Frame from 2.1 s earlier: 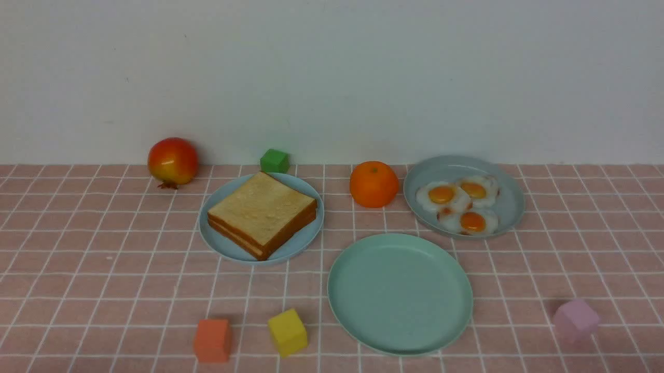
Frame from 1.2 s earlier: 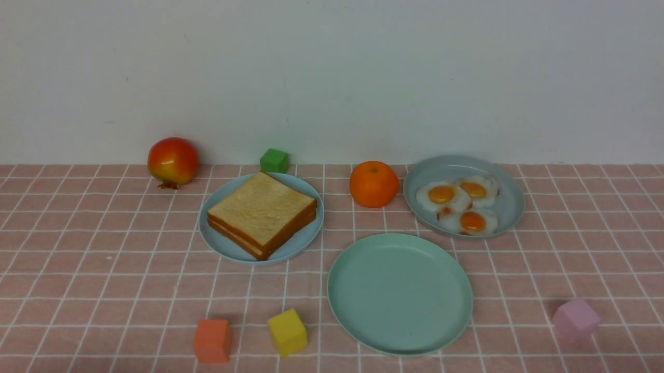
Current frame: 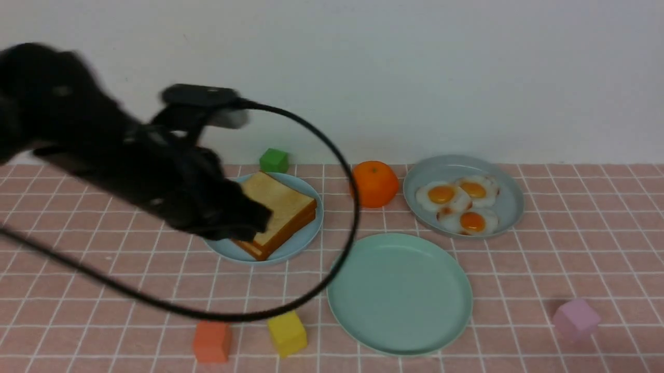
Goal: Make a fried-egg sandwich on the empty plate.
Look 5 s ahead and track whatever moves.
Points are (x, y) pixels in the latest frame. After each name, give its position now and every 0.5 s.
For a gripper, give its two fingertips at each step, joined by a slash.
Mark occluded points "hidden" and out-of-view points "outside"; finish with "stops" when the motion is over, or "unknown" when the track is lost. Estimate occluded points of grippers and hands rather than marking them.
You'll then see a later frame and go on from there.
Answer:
toast slice: (261, 210) (261, 210) (261, 210) (261, 210) (262, 210) (262, 208) (275, 201) (354, 217) (411, 282) (407, 291) (406, 295)
robot's left gripper: (249, 231)/(250, 232) (288, 211)/(289, 211) (253, 227)/(254, 227) (278, 220)/(279, 221) (273, 212)/(294, 225) (274, 220)/(295, 233) (275, 209)/(280, 213) (392, 264)/(396, 269) (417, 299)/(420, 304) (411, 296)/(423, 316) (413, 225)/(435, 246)

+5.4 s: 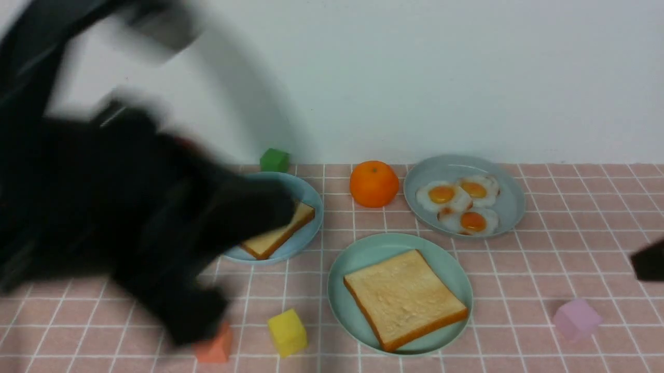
fried egg: (443, 197) (443, 197) (443, 197) (443, 197) (443, 197) (443, 197) (442, 196) (436, 193) (441, 174) (464, 168) (465, 269)
robot's left gripper: (302, 187)/(303, 188) outside outside outside outside outside outside outside outside outside outside
robot's right gripper: (645, 275)/(655, 273) (519, 193)/(529, 190) (476, 192)/(505, 200) (448, 196)/(475, 211) (448, 193)/(474, 207) (451, 187)/(477, 201) (450, 193)/(474, 206) (456, 195)/(461, 198) (466, 173)/(471, 175) (492, 151)/(498, 153) (502, 246)/(509, 247)

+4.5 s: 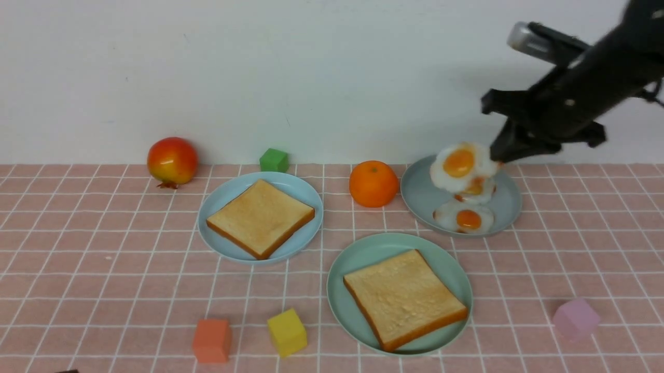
fried egg: (464, 168) (465, 269) (394, 288) (403, 281) (403, 277) (406, 289) stops
robot's left gripper: outside outside outside outside outside outside outside (244, 267)/(245, 267) (287, 213)/(288, 213) (269, 218)/(290, 228) (272, 220)/(296, 234)
robot's right gripper: (492, 151)/(498, 153) (502, 246)/(509, 247) (425, 270)/(431, 271) (427, 270)/(433, 272) (429, 261)/(435, 262) (426, 273)/(443, 278) (491, 226)/(520, 225) outside outside stops

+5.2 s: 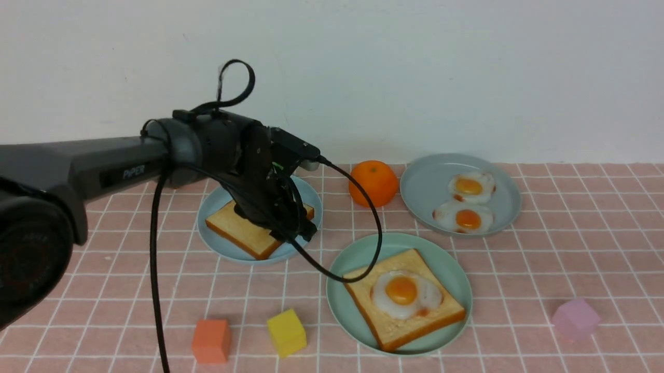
toast slice: (260, 220) (254, 220) (317, 235) (408, 265) (403, 283) stops
robot's left gripper: (273, 223)/(297, 236) (273, 229)/(282, 235) (278, 183)/(282, 185) (428, 283)/(430, 287) (414, 298)/(416, 302) (418, 305)/(420, 308) (419, 312)/(421, 315) (415, 306)/(425, 322) (421, 266)/(438, 289) (353, 188)/(355, 189) (118, 367)/(118, 369)

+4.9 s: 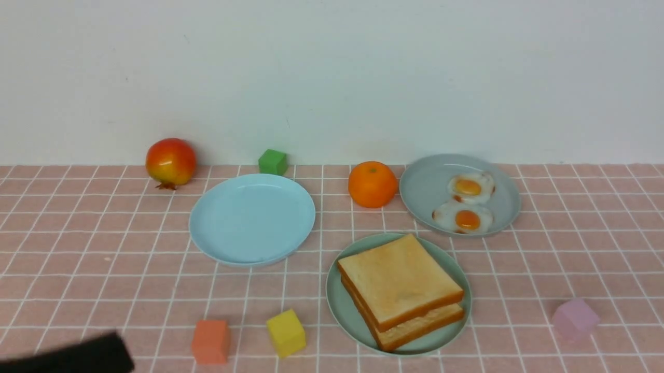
robot's left gripper: (121, 340)/(122, 342) outside outside outside outside outside outside outside outside stops

